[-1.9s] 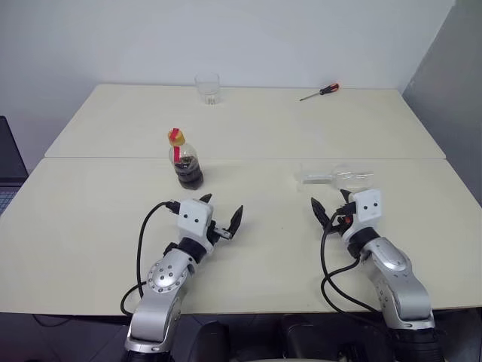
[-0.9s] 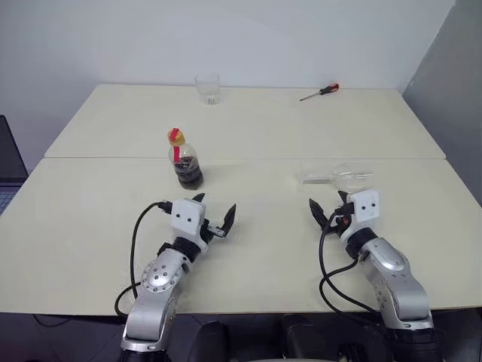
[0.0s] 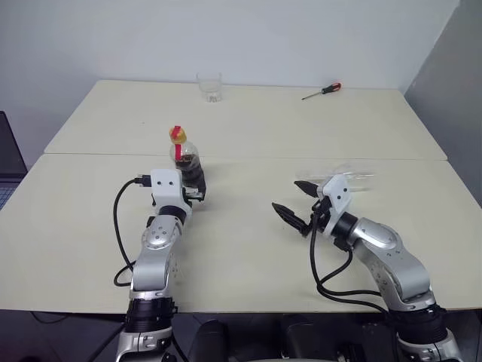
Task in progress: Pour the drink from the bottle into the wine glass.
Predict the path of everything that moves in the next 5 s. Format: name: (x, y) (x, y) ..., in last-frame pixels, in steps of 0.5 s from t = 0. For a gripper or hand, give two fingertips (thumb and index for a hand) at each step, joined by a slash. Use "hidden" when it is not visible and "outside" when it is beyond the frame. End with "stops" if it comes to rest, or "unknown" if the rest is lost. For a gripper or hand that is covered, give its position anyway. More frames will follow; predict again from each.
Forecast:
plastic bottle of dark drink: (187, 160) (187, 160) (187, 160) (201, 159) (224, 157) (239, 164) (252, 173) (262, 180) stops
yellow bottle cap with red tape: (177, 134) (177, 134) (177, 134) (193, 133) (219, 131) (237, 138) (254, 147) (267, 154) (270, 154) (272, 155) (267, 154)
left gripper: (165, 173)/(203, 171) (165, 167)/(203, 166) (166, 164)/(204, 161) (185, 160)/(217, 160) (213, 157)/(237, 160) (230, 163)/(251, 168) (243, 172)/(262, 178) (254, 179)/(272, 186) (254, 179)/(273, 186) (255, 178)/(272, 185) (251, 177)/(269, 185)
right gripper: (271, 203)/(294, 182) (270, 202)/(291, 181) (270, 202)/(291, 181) (265, 188)/(287, 165) (260, 161)/(283, 136) (258, 156)/(279, 135) (258, 157)/(275, 140) (256, 158)/(272, 145) (257, 157)/(269, 147) (259, 157)/(269, 146) (256, 160)/(260, 146)

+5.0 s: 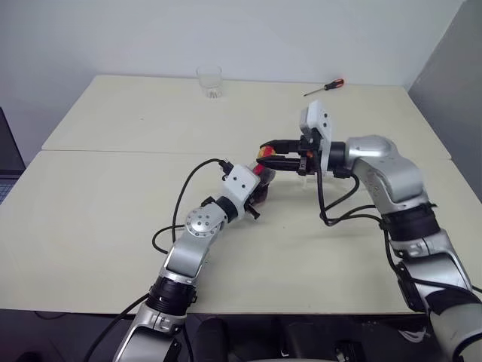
plastic bottle of dark drink: (261, 177) (257, 182) (266, 183) (273, 181) (270, 178) (260, 169) (260, 167) (262, 168) (263, 169) (260, 175) (261, 177)
yellow bottle cap with red tape: (267, 154) (259, 159) (271, 160) (280, 159) (275, 156) (265, 147) (265, 144) (270, 145) (268, 147) (262, 154) (262, 157)
left gripper: (251, 177)/(269, 185) (248, 181)/(266, 189) (256, 182)/(274, 191) (263, 181)/(281, 190) (258, 178)/(276, 187) (248, 169)/(268, 176) (248, 167)/(268, 174) (250, 169)/(270, 175) (251, 170)/(270, 178) (249, 174)/(268, 183) (250, 176)/(269, 184)
right gripper: (256, 160)/(260, 146) (251, 166)/(251, 153) (254, 169)/(255, 143) (270, 151)/(279, 119) (287, 127)/(313, 107) (271, 138)/(302, 130) (257, 144)/(288, 139) (259, 143)/(279, 140) (257, 149)/(268, 139) (254, 160)/(257, 146) (255, 172)/(250, 151)

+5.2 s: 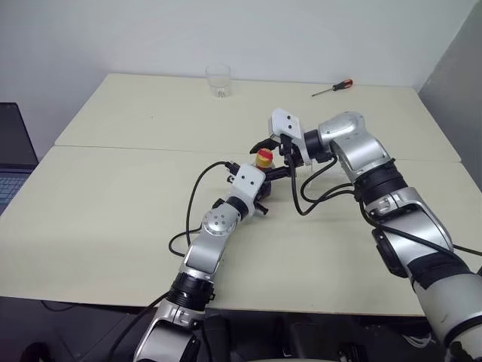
yellow bottle cap with red tape: (264, 157) (268, 152) (267, 154) (264, 153) (265, 154) (264, 154) (270, 153) stops
right gripper: (256, 176)/(249, 152) (271, 163)/(275, 133) (291, 142)/(313, 120) (257, 142)/(287, 129) (241, 148)/(273, 136) (242, 147)/(272, 135) (247, 145)/(275, 133) (261, 152)/(288, 134) (268, 159)/(293, 139) (251, 152)/(276, 133) (248, 143)/(273, 127)

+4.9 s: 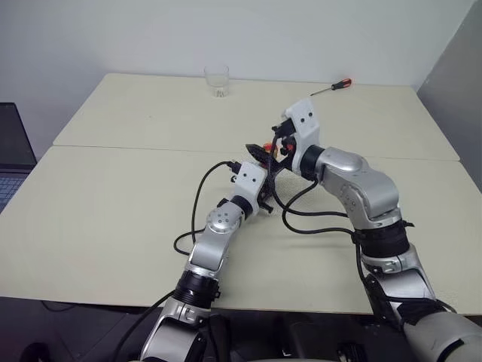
plastic bottle of dark drink: (266, 173) (269, 172) (272, 170) (270, 172) (267, 173) (267, 172) (267, 172) (271, 171) (270, 172) (255, 164) (195, 154)
yellow bottle cap with red tape: (270, 151) (273, 149) (276, 147) (274, 149) (272, 149) (271, 149) (272, 149) (279, 149) hidden (319, 282) (271, 339)
left gripper: (256, 173)/(275, 182) (258, 172)/(277, 181) (261, 171)/(279, 180) (259, 172)/(278, 181) (257, 173)/(275, 181) (256, 173)/(275, 181) (257, 173)/(275, 181) (261, 173)/(279, 181) (259, 173)/(277, 182) (243, 166)/(263, 173) (183, 156)/(205, 157)
right gripper: (246, 144)/(272, 127) (256, 146)/(282, 130) (267, 149)/(294, 133) (261, 149)/(287, 132) (252, 147)/(278, 131) (248, 143)/(274, 129) (247, 140)/(273, 127) (258, 144)/(284, 129) (268, 148)/(294, 132) (282, 147)/(309, 131) (296, 150)/(323, 136)

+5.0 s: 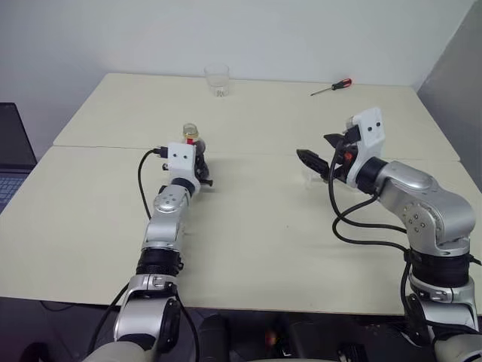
plastic bottle of dark drink: (195, 154) (185, 155) (177, 156) (180, 156) (181, 156) (172, 158) stops
yellow bottle cap with red tape: (271, 339) hidden hidden hidden (246, 308) hidden hidden hidden hidden hidden hidden
clear wine glass: (344, 176) (344, 176) (344, 176) (344, 177) (343, 177) (338, 176) (337, 175) (338, 166) (340, 158) (342, 155) (341, 154)
left gripper: (183, 156)/(205, 157) (170, 157)/(198, 157) (159, 159)/(196, 157) (175, 176)/(209, 181) (212, 189)/(239, 205) (236, 197)/(253, 221) (240, 196)/(256, 220) (240, 195)/(256, 219) (239, 196)/(255, 221) (235, 197)/(253, 221) (233, 197)/(251, 221)
right gripper: (296, 150)/(323, 136) (295, 152)/(322, 138) (294, 155)/(322, 142) (309, 172)/(334, 167) (316, 182)/(337, 187) (321, 157)/(332, 183) (321, 151)/(327, 178) (319, 149)/(324, 174) (337, 146)/(319, 157) (332, 146)/(317, 158) (333, 138)/(320, 146)
human hand: outside outside outside outside outside outside (326, 335)/(325, 326) (267, 318)/(265, 310) outside (261, 319)/(255, 312) outside

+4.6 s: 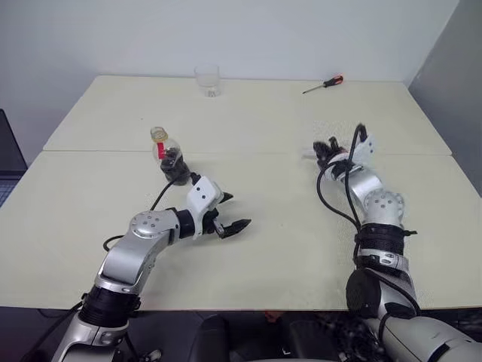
clear wine glass: (340, 154) (341, 154) (342, 154) (342, 154) (342, 156) (323, 151) (293, 141) (264, 131) (269, 137) (275, 144) (281, 155)
left gripper: (233, 196)/(252, 219) (232, 197)/(251, 221) (231, 199)/(250, 222) (230, 197)/(249, 220) (228, 196)/(248, 219) (219, 191)/(240, 214) (206, 184)/(228, 206) (193, 176)/(215, 198) (173, 169)/(195, 191) (163, 169)/(184, 190) (163, 167)/(184, 189)
right gripper: (332, 137)/(316, 143) (333, 138)/(321, 147) (334, 138)/(326, 150) (331, 136)/(325, 152) (334, 147)/(330, 158) (317, 150)/(316, 156) (286, 145)/(291, 148) (255, 141)/(266, 140) (261, 146)/(272, 144) (268, 152)/(278, 150) (271, 164)/(282, 163)

